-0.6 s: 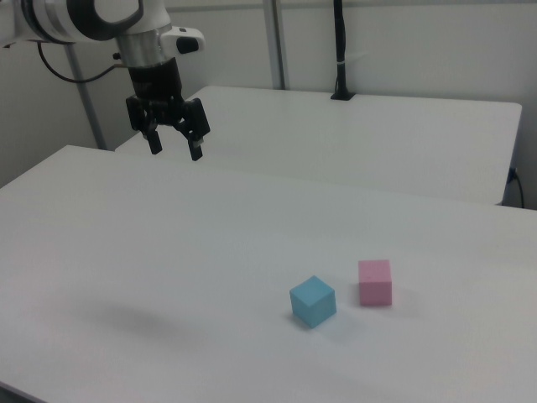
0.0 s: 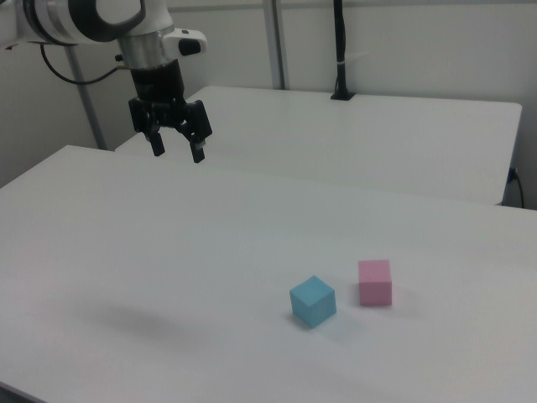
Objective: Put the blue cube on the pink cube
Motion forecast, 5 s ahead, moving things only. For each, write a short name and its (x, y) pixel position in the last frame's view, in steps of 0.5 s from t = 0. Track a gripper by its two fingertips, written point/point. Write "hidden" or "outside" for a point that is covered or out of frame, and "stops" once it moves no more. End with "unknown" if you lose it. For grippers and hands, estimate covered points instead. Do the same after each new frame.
blue cube: (313, 301) (313, 301) (313, 301) (314, 299) (322, 286) (329, 272) (340, 262) (357, 259) (371, 257) (373, 260) (373, 260)
gripper: (200, 161)/(164, 156) (208, 165)/(172, 158) (280, 215)/(247, 201) (327, 280)/(295, 262) (325, 305)/(296, 285) (323, 305)/(303, 294) (354, 259)/(331, 253) (371, 257)/(345, 256) (387, 260)/(357, 260) (398, 244)/(352, 245) (325, 178)/(281, 176)

